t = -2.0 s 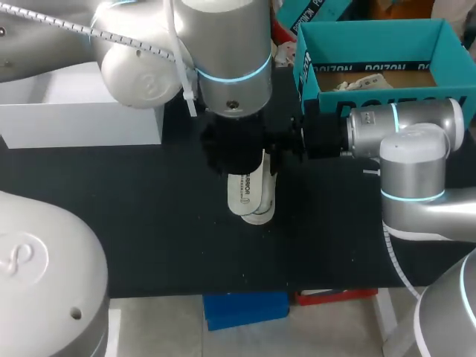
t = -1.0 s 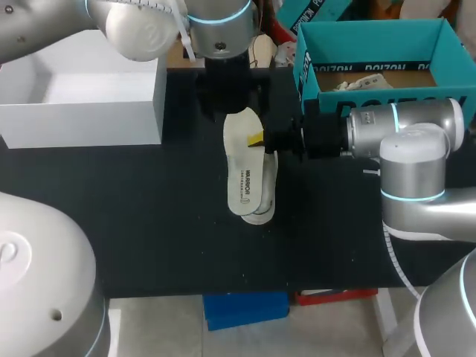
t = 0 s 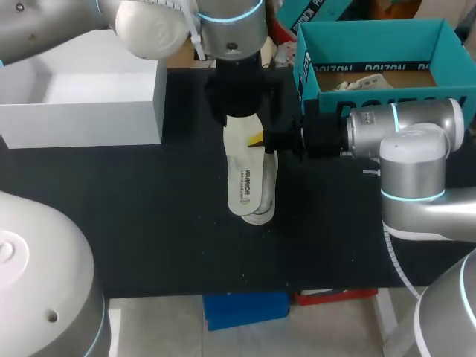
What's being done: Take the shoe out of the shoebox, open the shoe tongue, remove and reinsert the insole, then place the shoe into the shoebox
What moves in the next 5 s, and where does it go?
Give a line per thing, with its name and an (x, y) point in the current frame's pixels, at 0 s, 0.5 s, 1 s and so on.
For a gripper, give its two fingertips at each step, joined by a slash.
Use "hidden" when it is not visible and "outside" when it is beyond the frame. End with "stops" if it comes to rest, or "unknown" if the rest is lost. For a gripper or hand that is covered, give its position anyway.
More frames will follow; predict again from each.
robot's left gripper: (274, 117)/(232, 120) (281, 160)/(236, 165) (256, 161)/(214, 175) (241, 162)/(205, 180) (226, 163)/(196, 181) (213, 168)/(195, 188) (207, 169)/(199, 193) (222, 160)/(219, 182) (242, 157)/(241, 169) (252, 155)/(252, 163) (257, 161)/(257, 163)

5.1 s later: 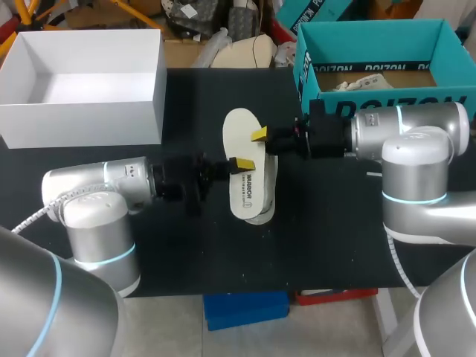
white insole: (245, 163) (228, 187) (215, 201) (207, 208) (208, 221) (218, 227) (237, 212) (249, 202) (252, 195) (254, 189) (255, 190)
robot's left gripper: (256, 163)/(256, 164) (240, 183)/(239, 185) (221, 204)/(220, 205) (218, 214)/(216, 215) (217, 231)/(215, 233) (229, 232)/(227, 233) (250, 214)/(248, 216) (257, 205)/(255, 207) (261, 194)/(259, 195) (268, 185)/(260, 192) (269, 186)/(251, 201)
robot's right gripper: (252, 139)/(254, 146) (265, 151)/(281, 170) (286, 164)/(310, 181) (288, 165)/(312, 181) (299, 169)/(326, 184) (306, 172)/(334, 187) stops

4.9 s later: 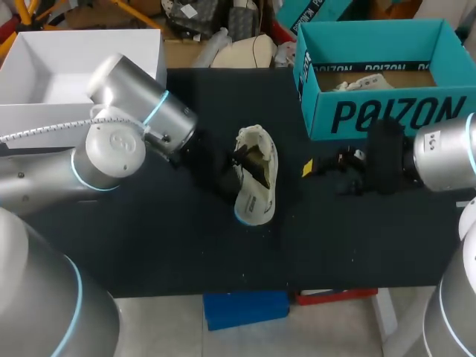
white insole: (254, 190) (255, 187) (256, 183) (257, 179) stops
robot's left gripper: (272, 184)/(252, 201) (255, 197)/(252, 199) (254, 191)/(252, 193) (258, 178)/(257, 180) (259, 180)/(258, 181) (264, 187)/(261, 188) (277, 163)/(251, 175) (258, 185)/(254, 186) (257, 194)/(257, 194) (260, 199)/(260, 199) (270, 169)/(270, 169)

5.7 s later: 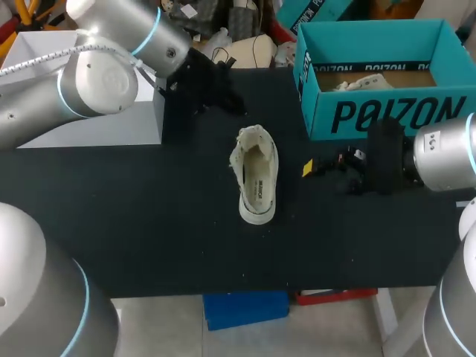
robot's left gripper: (248, 108)/(248, 108) (251, 115)/(251, 115) (254, 130)/(254, 130) (255, 152)/(255, 152) (257, 173)/(257, 173) (253, 156)/(242, 169) (235, 134)/(217, 167) (223, 135)/(213, 169) (195, 134)/(192, 167) (186, 135)/(183, 169) (186, 135)/(183, 169)
robot's right gripper: (305, 172)/(334, 187) (306, 172)/(334, 187) (305, 172)/(334, 187) (305, 172)/(334, 187) (305, 172)/(334, 187) (306, 172)/(334, 187) (306, 172)/(334, 187) (306, 172)/(334, 187) (306, 172)/(334, 187) (306, 172)/(334, 187) (295, 153)/(328, 163)

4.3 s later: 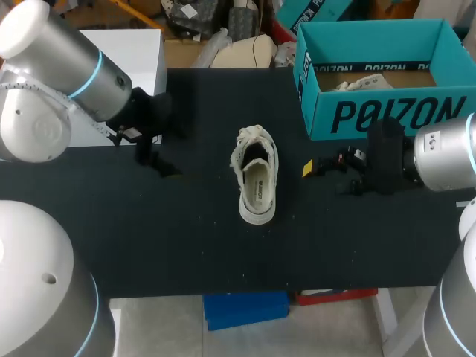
white insole: (257, 178) (257, 178) (257, 178) (257, 178) (257, 178) (257, 178) (257, 178) (257, 178) (260, 174) (272, 159) (296, 133)
black and white canvas shoe: (255, 174) (255, 174) (255, 174) (255, 174) (255, 174) (255, 174) (255, 174) (256, 174) (260, 170) (272, 154) (300, 122)
robot's right gripper: (305, 172)/(334, 187) (302, 164)/(333, 174) (283, 145)/(319, 153) (266, 146)/(302, 147) (268, 156)/(292, 155) (270, 163)/(287, 162) (271, 168)/(287, 167) (273, 177)/(285, 176) (274, 177)/(275, 177) (286, 153)/(287, 152) (315, 110)/(316, 109)

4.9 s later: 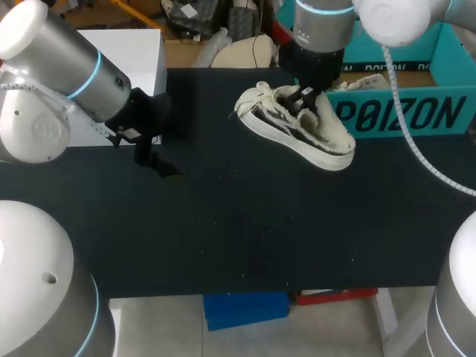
black and white canvas shoe: (297, 125) (312, 108) (310, 107) (345, 74) (379, 41) (390, 23) (388, 19) (387, 31) (378, 45) (375, 55) (373, 68)
robot's right gripper: (311, 118)/(312, 117) (318, 102)/(318, 101) (317, 102)/(318, 101) (337, 69)/(337, 68) (387, 28)/(387, 27) (386, 9)/(386, 9) (386, 7)/(386, 7) (386, 22)/(386, 21) (378, 35)/(378, 34) (375, 47)/(375, 46) (370, 61)/(370, 60)

